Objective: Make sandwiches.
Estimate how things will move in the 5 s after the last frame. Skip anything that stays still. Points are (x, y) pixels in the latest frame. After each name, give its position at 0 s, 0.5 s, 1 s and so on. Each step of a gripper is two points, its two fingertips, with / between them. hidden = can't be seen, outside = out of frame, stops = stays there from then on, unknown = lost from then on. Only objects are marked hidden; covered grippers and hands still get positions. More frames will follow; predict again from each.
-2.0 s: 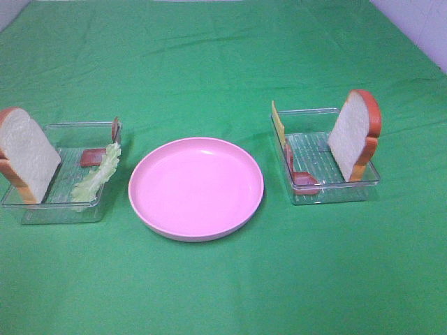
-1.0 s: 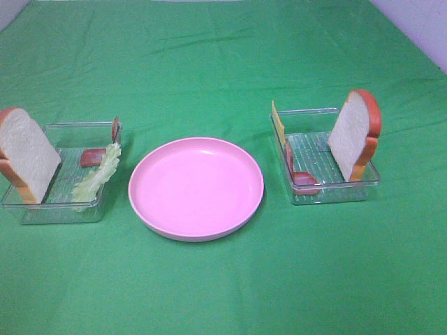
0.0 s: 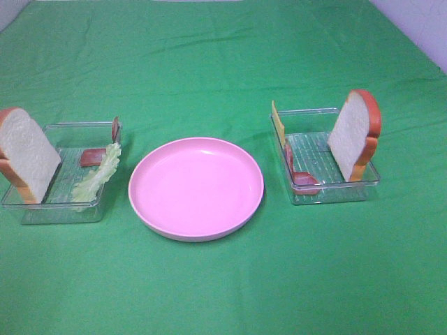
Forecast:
bread slice: (27, 155) (27, 155) (27, 155) (27, 155) (27, 155) (28, 155) (19, 118) (23, 51) (119, 82) (196, 148) (203, 166)
left gripper: outside outside outside outside (6, 148)/(29, 142) (8, 144)/(28, 138) (0, 112)/(13, 106) outside (100, 68)/(116, 56) (182, 136)/(195, 125) (197, 155)/(210, 143)

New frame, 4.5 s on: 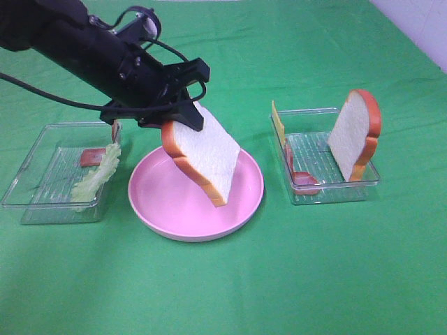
bread slice: (201, 152) (203, 167) (205, 183) (200, 189) (196, 193) stops
lettuce leaf: (98, 176) (98, 176) (98, 176) (98, 176) (98, 176) (98, 176) (98, 176) (98, 176) (97, 176) (99, 175) (153, 148)
left gripper: (188, 140)/(200, 130) (197, 156)/(210, 144) (207, 171)/(220, 158) (171, 128)/(205, 121) (132, 109)/(179, 108) (86, 126)/(136, 130) (71, 144)/(117, 150) (85, 162)/(119, 167) (95, 171)/(115, 175) (104, 168)/(111, 172) (143, 138)/(148, 137)

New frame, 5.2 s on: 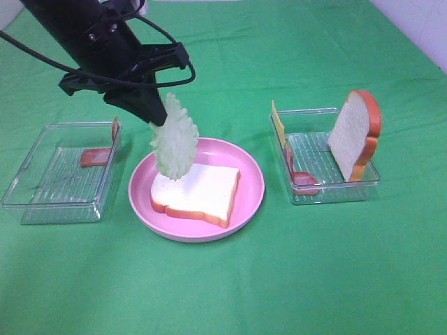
lettuce leaf: (175, 137) (214, 169) (214, 179) (204, 183) (195, 187) stops
left gripper: (158, 126)/(163, 124) (205, 158)/(211, 155) (196, 153)/(214, 150) (173, 140)/(206, 136) (143, 124)/(190, 121) (82, 104)/(131, 104) (75, 118)/(121, 121) (84, 122)/(120, 124) (92, 126)/(119, 128) (101, 130)/(118, 131) (109, 133)/(114, 133)

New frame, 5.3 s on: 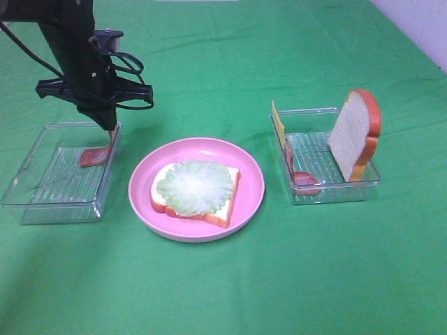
bacon strip: (102, 147) (161, 140) (220, 132) (224, 157) (214, 177) (198, 178) (192, 181) stops
left gripper: (108, 131)/(113, 130) (162, 123)/(168, 121) (217, 114)/(222, 111) (209, 136)/(214, 134) (183, 163)/(189, 161) (163, 160)/(179, 163) (136, 110)/(193, 122) (81, 17)/(153, 30) (0, 0)/(47, 10) outside outside

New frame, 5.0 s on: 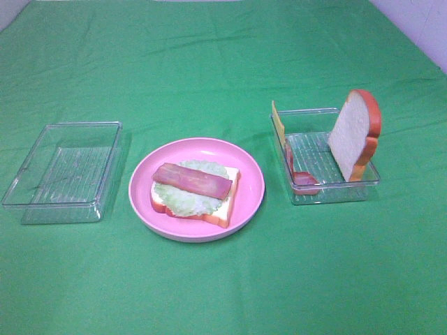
bacon strip: (298, 174) (298, 174) (298, 174) (298, 174) (298, 174) (298, 174) (298, 174) (300, 164) (300, 125) (272, 73) (184, 104)
right gripper: outside outside outside outside (279, 124)/(328, 120) (281, 141)/(318, 137) (283, 158)/(309, 154) (293, 150)/(300, 147) (297, 110)/(303, 107) (275, 56)/(282, 53) (189, 85)/(196, 82)

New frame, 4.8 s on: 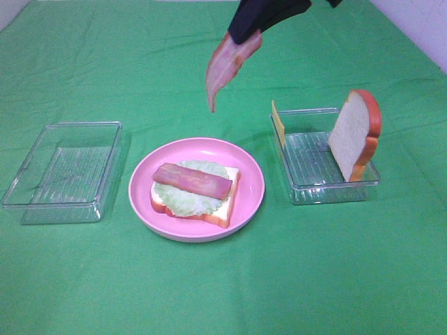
bacon strip: (228, 63) (128, 160) (144, 178) (175, 174) (183, 178) (186, 180) stops
yellow cheese slice: (279, 126) (279, 126) (279, 126) (279, 126) (279, 126) (279, 126) (279, 126) (279, 126) (279, 126) (280, 127) (271, 118)
right gripper: (235, 43)/(242, 40) (128, 144)/(135, 140) (145, 164)/(151, 161) (189, 155)/(196, 152) (200, 147)/(228, 137) (219, 118)/(256, 105) (245, 111)/(281, 103) (257, 118)/(288, 114) (263, 122)/(284, 118) (270, 127)/(282, 123) (270, 116)/(275, 113)

